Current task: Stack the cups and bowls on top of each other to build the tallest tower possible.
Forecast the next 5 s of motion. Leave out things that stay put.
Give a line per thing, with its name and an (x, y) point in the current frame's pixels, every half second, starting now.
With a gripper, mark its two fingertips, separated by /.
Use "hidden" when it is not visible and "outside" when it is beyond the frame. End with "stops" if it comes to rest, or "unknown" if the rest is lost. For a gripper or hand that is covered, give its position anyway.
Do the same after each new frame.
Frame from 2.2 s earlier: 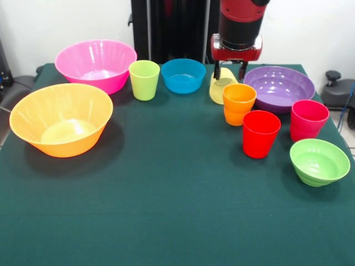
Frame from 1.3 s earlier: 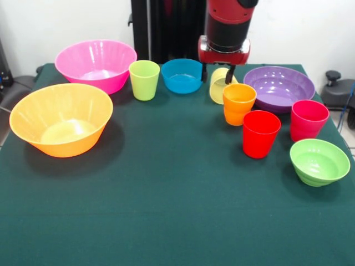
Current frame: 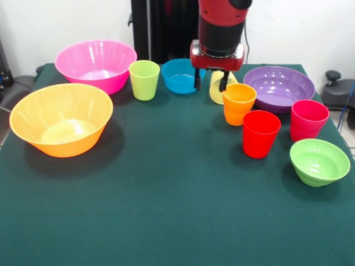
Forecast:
gripper: (220, 91)/(201, 89) (217, 94)/(199, 92) (218, 93)/(201, 92) (218, 93)/(200, 92) (217, 95)/(199, 94) (215, 101)/(197, 99) (209, 114)/(191, 111) (204, 113)/(186, 110) (205, 110)/(187, 108) (207, 109)/(189, 107) (216, 107)/(198, 105)

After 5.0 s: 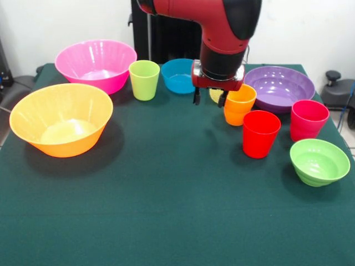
orange cup: (239, 104) (243, 103) (247, 102) stops
gripper: (216, 107)/(198, 105) (230, 106)/(212, 103) (244, 105)/(226, 102) (257, 103)/(238, 100) (271, 102)/(252, 99) (289, 103)/(269, 100) (294, 113)/(273, 110) (278, 128)/(257, 125) (265, 131)/(244, 127) (260, 129)/(238, 125) (252, 127)/(230, 122)

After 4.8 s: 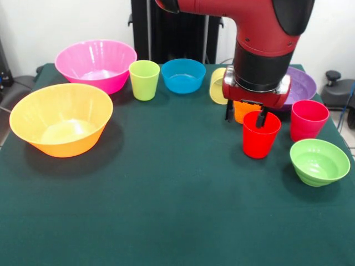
gripper: (255, 128)/(233, 123) (247, 127)/(225, 123) (247, 127)/(225, 122) (246, 127)/(224, 122) (246, 127)/(224, 122) (246, 127)/(224, 122) (246, 119)/(225, 115) (246, 111)/(225, 107) (246, 104)/(226, 99) (247, 94)/(227, 89) (245, 88)/(226, 84)

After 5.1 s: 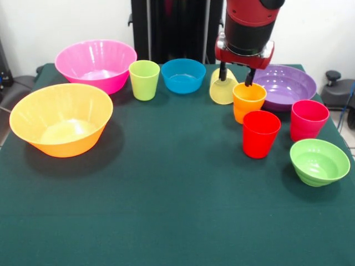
gripper: (245, 86)/(226, 82) (243, 82)/(224, 77) (243, 77)/(225, 73) (242, 73)/(224, 69) (243, 72)/(225, 68) (243, 72)/(225, 68) (243, 72)/(225, 68) (243, 74)/(225, 70) (243, 77)/(225, 73) stops

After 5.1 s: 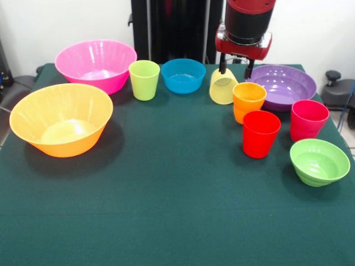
gripper: (244, 79)/(226, 74) (244, 79)/(226, 74) (244, 79)/(226, 74) (244, 79)/(226, 74) (243, 82)/(225, 77) (243, 84)/(225, 80) (243, 84)/(225, 80) (243, 85)/(224, 81) (242, 88)/(224, 84) stops

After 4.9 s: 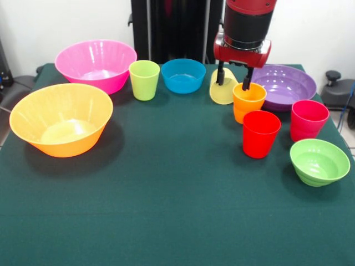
gripper: (242, 90)/(223, 86) (242, 90)/(223, 86) (240, 94)/(222, 90) (239, 96)/(221, 92) (239, 96)/(221, 92) (239, 100)/(221, 95) (239, 101)/(221, 97) (241, 101)/(222, 97) (241, 99)/(223, 95) stops

